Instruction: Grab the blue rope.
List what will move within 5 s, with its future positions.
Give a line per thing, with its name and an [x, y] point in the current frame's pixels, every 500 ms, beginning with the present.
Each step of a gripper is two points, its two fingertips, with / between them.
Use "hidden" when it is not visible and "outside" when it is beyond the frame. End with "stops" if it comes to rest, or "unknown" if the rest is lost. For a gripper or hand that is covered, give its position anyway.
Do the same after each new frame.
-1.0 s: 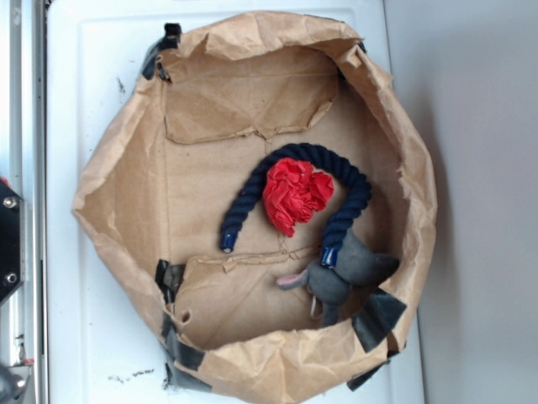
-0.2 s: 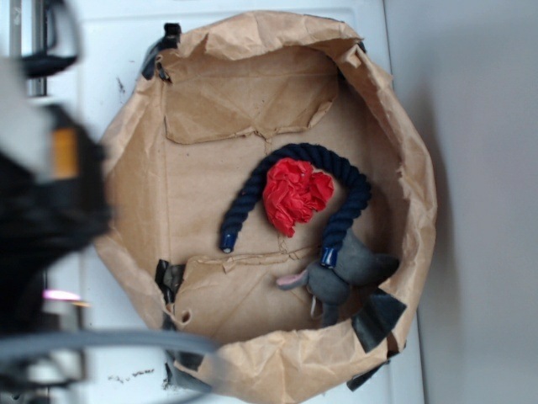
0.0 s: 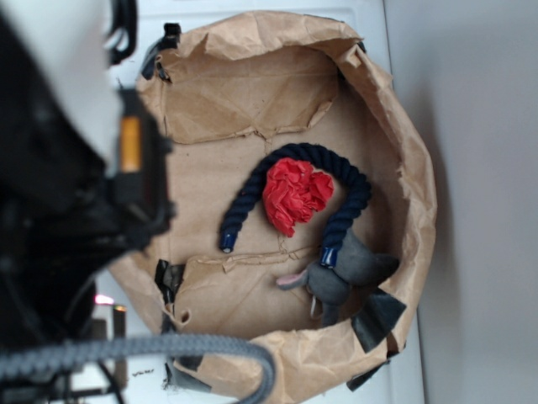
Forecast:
black robot gripper: [88, 185]/[84, 307] [165, 168]/[160, 282] [243, 154]/[233, 247] [255, 156]/[244, 242] [256, 163]/[247, 250] [257, 170]/[251, 258] [261, 176]/[254, 263] [264, 182]/[257, 268] [265, 189]/[258, 276] [261, 187]/[256, 272] [249, 174]/[249, 253]

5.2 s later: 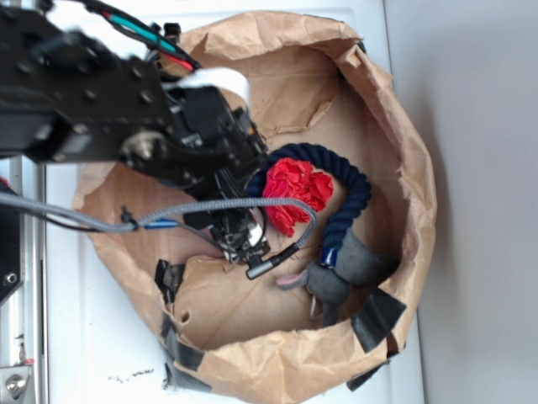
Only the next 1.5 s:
dark blue rope: [298, 199] [298, 199] [310, 194] [311, 194]
crumpled red paper: [296, 194] [303, 196] [322, 190] [326, 189]
black robot gripper: [244, 168]/[245, 246] [274, 168]/[274, 244] [292, 174]/[294, 251] [289, 176]/[292, 251]

